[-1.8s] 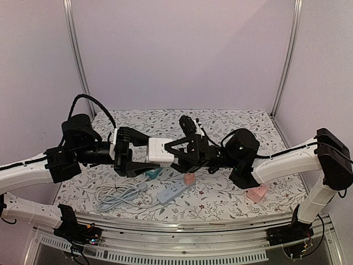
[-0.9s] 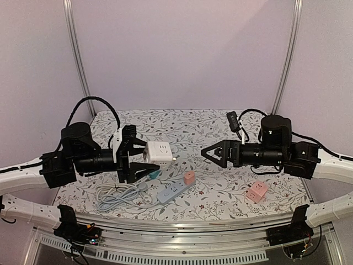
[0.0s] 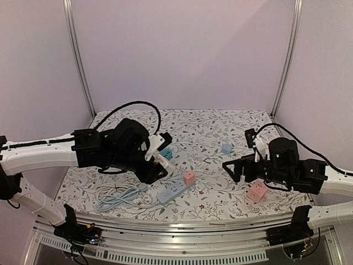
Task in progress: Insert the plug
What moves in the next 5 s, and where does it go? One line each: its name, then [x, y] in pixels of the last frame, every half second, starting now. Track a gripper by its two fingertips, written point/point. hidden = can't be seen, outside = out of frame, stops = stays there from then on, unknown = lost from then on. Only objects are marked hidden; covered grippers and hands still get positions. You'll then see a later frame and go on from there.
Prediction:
white cube adapter: [164, 166] [169, 175] [173, 183] stops
robot's left gripper: [156, 163]/[166, 174] [162, 172]/[171, 184] [167, 179]/[176, 189] [167, 179]/[176, 188] stops
robot's right gripper: [223, 164]/[241, 159] [225, 169]/[243, 162] [227, 168]/[245, 161] stops

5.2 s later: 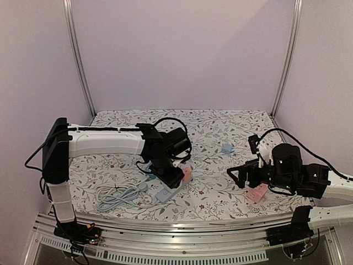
white cube adapter: [175, 182] [174, 183] [174, 183] [174, 183] [177, 179] [185, 168] [189, 154] [187, 141] [186, 134] stops
pale blue power strip: [173, 189] [173, 189] [173, 189] [173, 189] [176, 185] [185, 175] [189, 161] [187, 148] [186, 141] stops
small pink plug: [186, 174] [186, 174] [186, 174] [186, 174] [189, 170] [196, 160] [199, 147] [194, 133] [191, 126] stops
teal power strip: [159, 163] [159, 163] [159, 163] [159, 163] [159, 163] [159, 163] [158, 160] [154, 154] [153, 150] stops
robot's left gripper: [166, 178]/[177, 187] [166, 180]/[177, 188] [166, 180]/[177, 188] [167, 181]/[177, 189] [168, 178]/[179, 186] [179, 167]/[190, 174] [184, 148]/[195, 153] [180, 134]/[191, 136] [172, 131]/[190, 136] [151, 118]/[170, 126] [143, 145]/[158, 150]

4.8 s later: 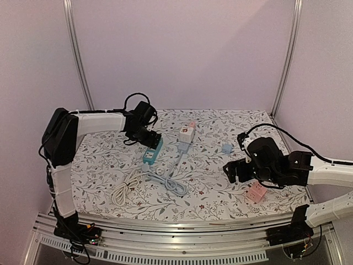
teal power strip: [153, 150] [154, 150] [145, 133] [130, 105] [128, 88] [176, 144] [196, 177] [200, 186] [201, 189] stops
robot's left gripper: [141, 139]/[158, 145] [149, 149]/[159, 152] [142, 136]/[151, 139] [124, 103]/[135, 105] [119, 86]/[131, 90] [173, 144]/[180, 153] [194, 175]/[199, 182] [199, 182]/[204, 192] [193, 183]/[199, 203] [173, 157]/[187, 177] [159, 158]/[175, 175]
robot's right gripper: [224, 168]/[246, 162] [223, 169]/[245, 162] [222, 169]/[244, 163] [221, 169]/[243, 163] [220, 169]/[242, 163] [222, 168]/[244, 161] [225, 166]/[247, 159] [226, 166]/[248, 159] [228, 164]/[250, 158] [227, 158]/[251, 154] [223, 148]/[246, 147]

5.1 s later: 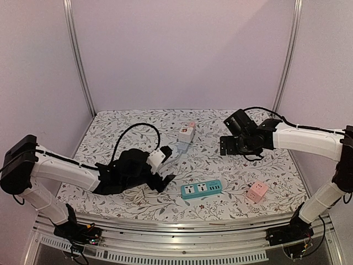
small blue plug: [227, 149] [227, 149] [227, 149] [227, 149] [230, 150] [230, 150] [230, 153] [224, 149] [215, 148] [212, 154] [210, 152]
robot's left gripper: [159, 159]/[174, 176] [160, 161]/[175, 177] [163, 165]/[178, 181] [168, 169]/[182, 185] [171, 172]/[184, 188] [173, 172]/[186, 189] [165, 165]/[182, 183] [161, 153]/[179, 169] [157, 144]/[175, 159] [173, 147]/[188, 159] [193, 152]/[204, 161]
robot's right gripper: [223, 147]/[246, 147] [219, 147]/[240, 150] [223, 146]/[241, 152] [225, 144]/[238, 150] [228, 146]/[237, 151] [228, 147]/[235, 150] [227, 147]/[234, 151] [222, 142]/[229, 149] [212, 138]/[218, 144] [212, 149]/[217, 157] [210, 145]/[214, 154]

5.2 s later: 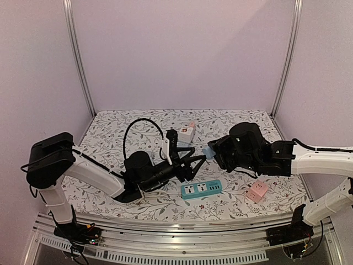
small blue plug: [209, 152] [215, 147] [218, 147] [217, 147] [214, 148] [193, 146] [171, 150] [166, 155] [167, 160] [168, 164] [185, 168]
robot's left gripper: [195, 150]/[206, 158] [207, 148]/[215, 156] [213, 143]/[220, 149] [215, 145]/[218, 147] [211, 147]/[214, 150] [189, 145]/[192, 149] [164, 149]/[168, 153] [158, 147]/[163, 151] [157, 149]/[162, 154] [169, 158]/[173, 163] [185, 164]/[188, 170]
robot's right gripper: [210, 144]/[213, 153] [216, 138]/[219, 148] [217, 140]/[221, 149] [217, 140]/[222, 149] [214, 140]/[220, 151] [213, 137]/[231, 151] [227, 143]/[250, 149] [218, 151]/[242, 146] [217, 153]/[240, 147] [222, 167]/[242, 160] [249, 163]/[269, 156]

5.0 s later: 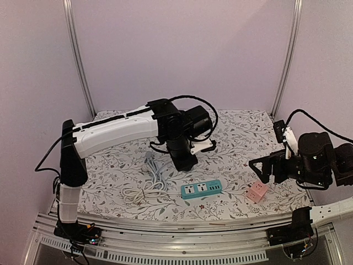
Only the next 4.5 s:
small blue plug: [186, 168] [191, 176] [190, 182] [188, 184] [187, 184] [188, 184] [189, 185] [189, 186] [186, 187] [186, 185]
robot's left gripper: [185, 164]/[188, 171] [191, 173]/[192, 179] [189, 178]/[191, 184] [187, 180]/[188, 185] [184, 180]/[186, 186] [186, 181]/[188, 186] [187, 181]/[188, 186] [186, 175]/[189, 188] [180, 171]/[185, 191] [183, 174]/[188, 189]

